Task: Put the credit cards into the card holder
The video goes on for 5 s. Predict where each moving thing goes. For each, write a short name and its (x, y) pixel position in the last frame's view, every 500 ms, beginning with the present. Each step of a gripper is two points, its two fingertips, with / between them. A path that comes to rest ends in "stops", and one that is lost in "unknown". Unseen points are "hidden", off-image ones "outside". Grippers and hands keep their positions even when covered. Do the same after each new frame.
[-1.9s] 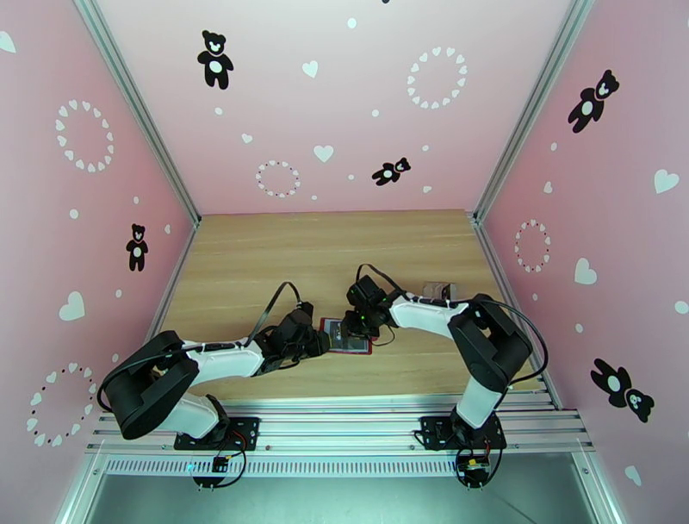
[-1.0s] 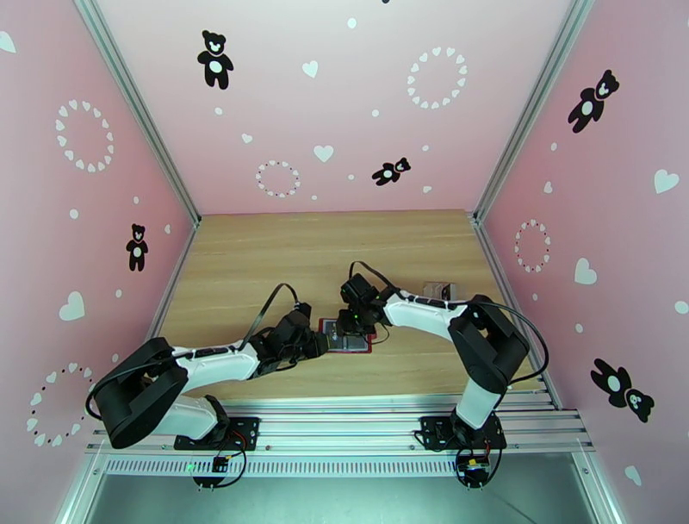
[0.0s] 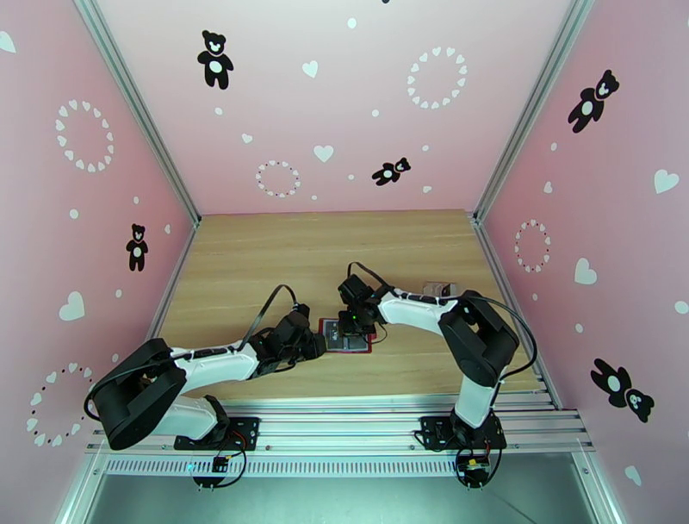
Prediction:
black credit card: (334, 334) (334, 334) (334, 334) (334, 334) (334, 334) (341, 333) (351, 333) (361, 335) stops
left gripper: (325, 345)/(323, 337) (326, 344)/(324, 336) (331, 342)/(328, 333) (334, 343)/(331, 333) (338, 342)/(332, 329) (345, 339)/(340, 329) (356, 337)/(351, 329) (362, 339)/(353, 327) (342, 329)/(323, 320) (314, 320)/(286, 315) (279, 320)/(249, 321)
right gripper: (339, 332)/(341, 328) (338, 331)/(340, 327) (338, 331)/(340, 327) (338, 331)/(340, 327) (338, 331)/(340, 327) (351, 327)/(354, 322) (373, 320)/(376, 314) (385, 319)/(388, 312) (391, 312)/(397, 305) (399, 306)/(411, 300) (418, 300)/(438, 298)

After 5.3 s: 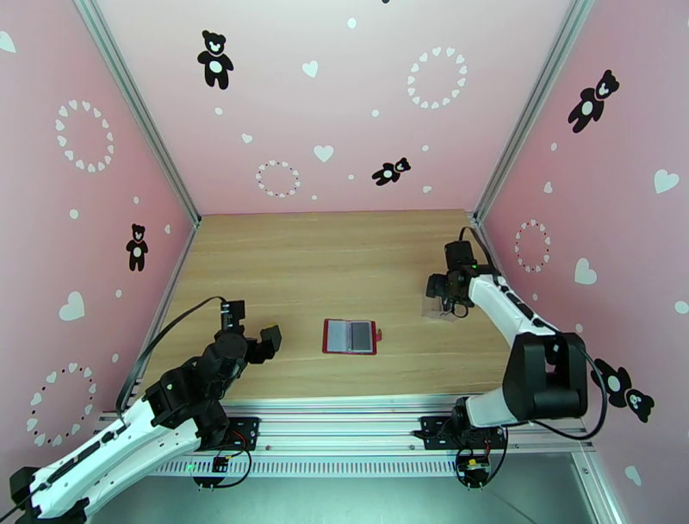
black credit card: (446, 296) (447, 298) (448, 299) (450, 300) (453, 301) (453, 298) (410, 293) (370, 321) (360, 330) (356, 332) (353, 333)
clear plastic card stand: (440, 301) (443, 302) (445, 302) (446, 303) (450, 303) (456, 305) hidden (458, 302) stops
left gripper: (277, 329)/(245, 329) (278, 331)/(246, 331) (278, 331)/(247, 331) (278, 331)/(247, 331) (278, 331)/(247, 331) (278, 331)/(247, 331) (300, 342)/(273, 338) (326, 348)/(316, 341) (334, 346)/(329, 339) (338, 342)/(334, 336) (339, 341)/(336, 334)
right gripper: (432, 293)/(451, 294) (439, 294)/(455, 296) (442, 297)/(455, 298) (445, 298)/(455, 299) (449, 296)/(455, 298) (449, 294)/(454, 295) (412, 295)/(415, 291) (375, 321)/(376, 316) (365, 329)/(366, 324) (361, 331)/(362, 326) (359, 332)/(360, 327)

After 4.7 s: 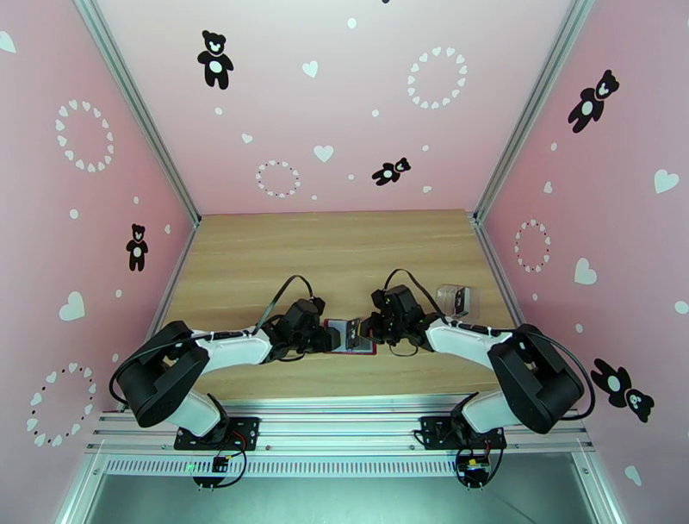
black credit card: (354, 333) (353, 333) (351, 334) (348, 334) (346, 335) (343, 335) (340, 335) stops
right gripper: (360, 332)/(361, 327) (358, 332)/(359, 327) (356, 333)/(357, 328) (355, 333)/(356, 328) (352, 333)/(354, 328) (350, 333)/(351, 328) (348, 333)/(349, 328) stops

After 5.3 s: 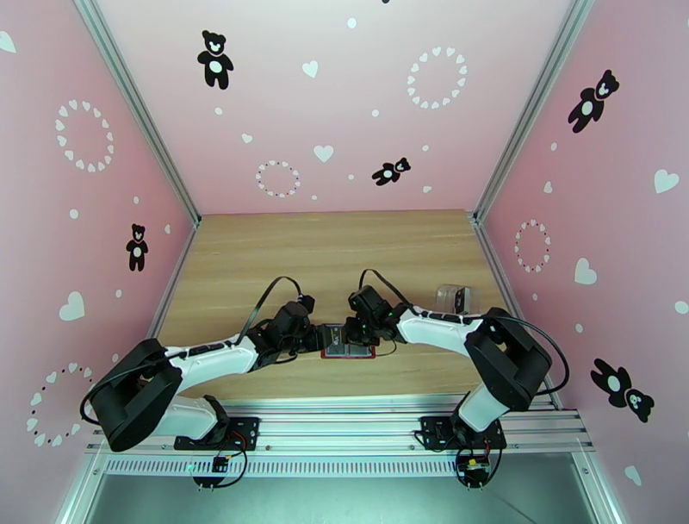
left gripper: (332, 340)/(328, 333) (331, 342)/(328, 335) (329, 343)/(326, 337) (325, 344)/(323, 337) (324, 344)/(322, 338) (325, 345)/(323, 339) (325, 346)/(323, 340) (325, 346)/(323, 340) (332, 342)/(329, 335) (339, 339)/(335, 331) (349, 337)/(344, 329)
right gripper: (343, 336)/(344, 331) (341, 336)/(343, 331) (343, 335)/(345, 329) (354, 332)/(357, 326) (365, 332)/(369, 327) (366, 334)/(370, 329) (366, 337)/(371, 331) (367, 339)/(371, 333) (369, 339)/(373, 333) stops

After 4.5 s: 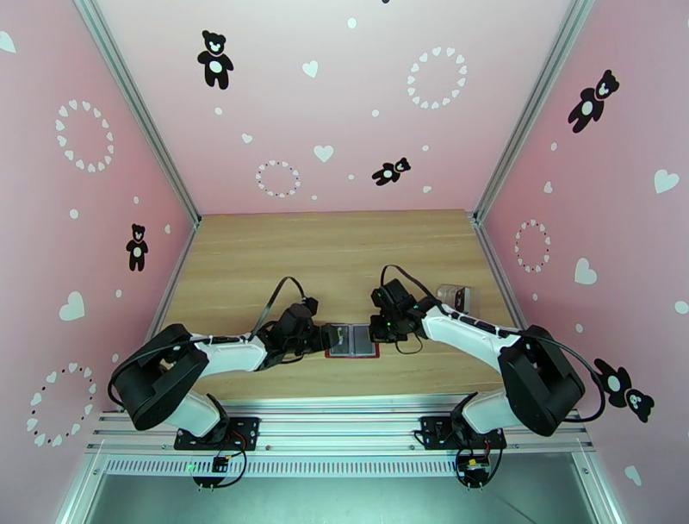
red card holder: (352, 341) (357, 340) (363, 338) stops
left gripper: (339, 339)/(335, 331) (349, 337)/(344, 329) (359, 335)/(354, 328) (368, 333)/(363, 327) (370, 335)/(365, 329) (371, 337)/(367, 331) (366, 338)/(363, 333) stops

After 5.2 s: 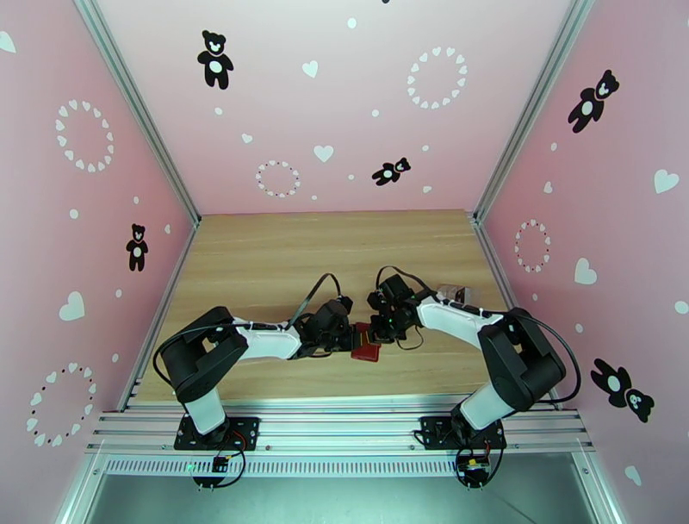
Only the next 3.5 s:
left gripper: (362, 341)/(360, 335) (362, 341)/(360, 335) (348, 323)/(335, 318) (295, 307)/(264, 312) (246, 292)/(208, 305) (239, 284)/(203, 294) (247, 281)/(212, 285) (253, 278)/(219, 278)
right gripper: (368, 339)/(370, 332) (366, 339)/(368, 332) (368, 317)/(373, 311) (393, 308)/(411, 304) (419, 301)/(445, 300) (424, 294)/(451, 293) (421, 290)/(449, 290) (419, 287)/(448, 287)

